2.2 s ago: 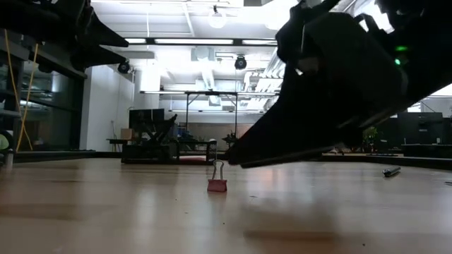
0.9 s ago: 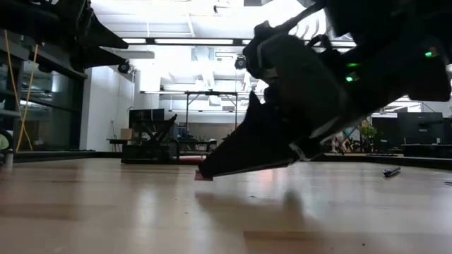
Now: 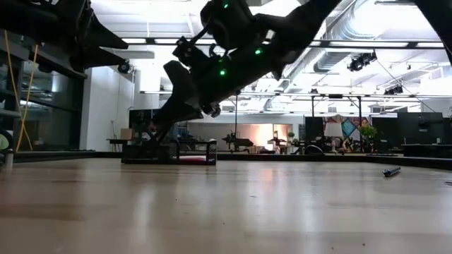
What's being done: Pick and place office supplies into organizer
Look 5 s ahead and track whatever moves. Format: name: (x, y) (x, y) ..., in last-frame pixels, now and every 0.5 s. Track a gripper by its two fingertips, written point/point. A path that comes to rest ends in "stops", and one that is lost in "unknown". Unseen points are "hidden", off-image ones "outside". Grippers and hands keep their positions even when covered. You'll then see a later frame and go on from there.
red binder clip: (155, 124) (163, 108) hidden hidden hidden hidden hidden hidden hidden hidden hidden
robot's right gripper: (155, 121)/(155, 121) (162, 107)/(163, 107) (148, 120)/(148, 120) (149, 135)/(154, 136) (122, 134)/(133, 134) (144, 111)/(153, 116) (293, 78)/(296, 90) (373, 26)/(374, 54) outside outside outside

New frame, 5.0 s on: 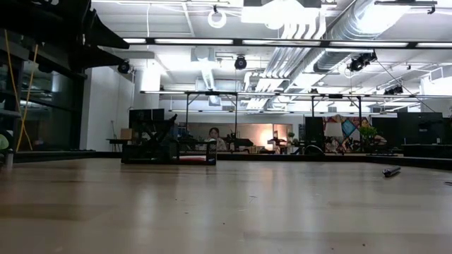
red-handled scissors: hidden hidden hidden hidden hidden hidden (413, 62) (341, 36) (215, 2) (221, 4) (205, 3)
robot's left gripper: (124, 62)/(129, 49) (124, 64)/(128, 51) (123, 64)/(128, 51) (123, 65)/(128, 52) (124, 65)/(128, 51) (124, 65)/(128, 51) (123, 66)/(127, 53) (123, 68)/(127, 54) (138, 57)/(117, 36) (164, 51)/(138, 41) (165, 55)/(137, 47)
robot's right gripper: outside outside outside outside outside outside outside (374, 23)/(375, 25) outside outside outside

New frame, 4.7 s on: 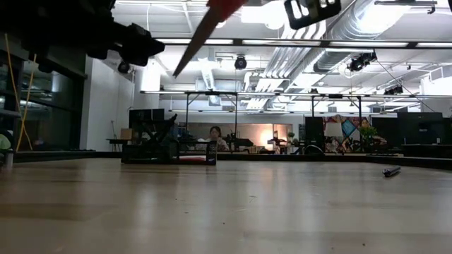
red-handled scissors: (223, 4) (194, 3) (191, 4) (207, 9) (207, 9) (204, 7) (203, 6) (195, 4) (184, 2) (177, 1) (177, 1)
robot's left gripper: (164, 46)/(134, 35) (166, 54)/(138, 44) (185, 57)/(167, 45) (178, 65)/(170, 60) (172, 63)/(168, 61) (175, 72)/(169, 69) (168, 72)/(168, 71) (162, 69)/(162, 69) (160, 63)/(160, 63) (154, 62)/(154, 62) (151, 68)/(151, 68)

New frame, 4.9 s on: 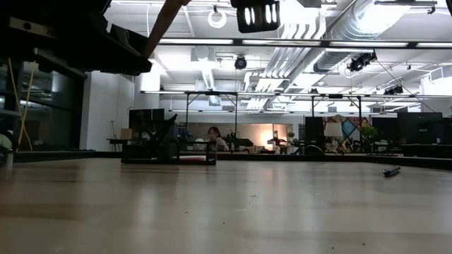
red-handled scissors: (177, 1) (181, 1) (219, 124) (221, 126) (223, 126) (223, 126) (223, 126) (223, 123) (222, 121) (222, 127) (222, 126)
robot's left gripper: (151, 68)/(151, 68) (149, 69)/(149, 69) (152, 57)/(152, 57) (151, 63)/(151, 63) (150, 67)/(150, 67) (151, 66)/(151, 66) (151, 66)/(151, 66) (150, 67)/(150, 67) (154, 58)/(154, 58) (153, 69)/(153, 69) (155, 89)/(152, 88)
robot's right gripper: outside outside (226, 1)/(227, 34) (295, 109)/(296, 114) (353, 180)/(344, 176) (301, 157)/(300, 156) (272, 173)/(274, 168) (262, 162)/(263, 160) (260, 159)/(260, 158) (260, 158)/(260, 158) (260, 150)/(260, 150)

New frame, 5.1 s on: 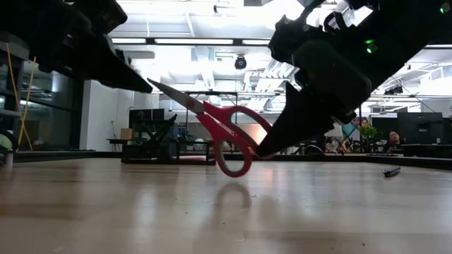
red-handled scissors: (222, 126) (221, 91) (218, 68) (210, 85) (202, 89) (195, 83) (186, 75) (182, 83) (174, 103) (167, 108) (165, 111)
robot's left gripper: (154, 90)/(150, 87) (140, 79)/(131, 71) (129, 88)/(121, 83) (111, 97)/(105, 89) (100, 103)/(90, 92) (99, 103)/(88, 92) (99, 104)/(86, 92) (99, 104)/(86, 93) (98, 105)/(86, 94) (97, 106)/(84, 95) (97, 108)/(83, 98)
robot's right gripper: (260, 151)/(261, 151) (272, 124)/(272, 124) (249, 64)/(249, 64) (236, 79)/(236, 78) (225, 77)/(225, 77) (207, 66)/(206, 65) (198, 62)/(197, 61) (192, 69)/(192, 69) (184, 87)/(182, 86) (179, 91)/(178, 90) (173, 93)/(167, 88)

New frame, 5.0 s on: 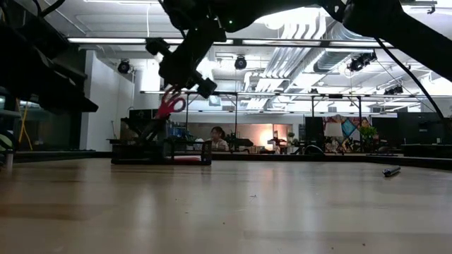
robot's left gripper: (97, 108)/(83, 98) (97, 108)/(83, 98) (97, 108)/(85, 95) (95, 110)/(83, 94) (98, 108)/(89, 94) (106, 92)/(99, 78) (115, 58)/(114, 41) (115, 60)/(117, 44) (125, 63)/(126, 47) (127, 67)/(128, 52) (127, 67)/(128, 52)
robot's right gripper: (173, 93)/(167, 88) (165, 81)/(162, 65) (203, 81)/(208, 67) (214, 98)/(223, 93) outside outside (325, 66)/(332, 76) (354, 122)/(357, 128) (364, 141)/(365, 144) (370, 149)/(371, 150) (382, 164)/(383, 165)

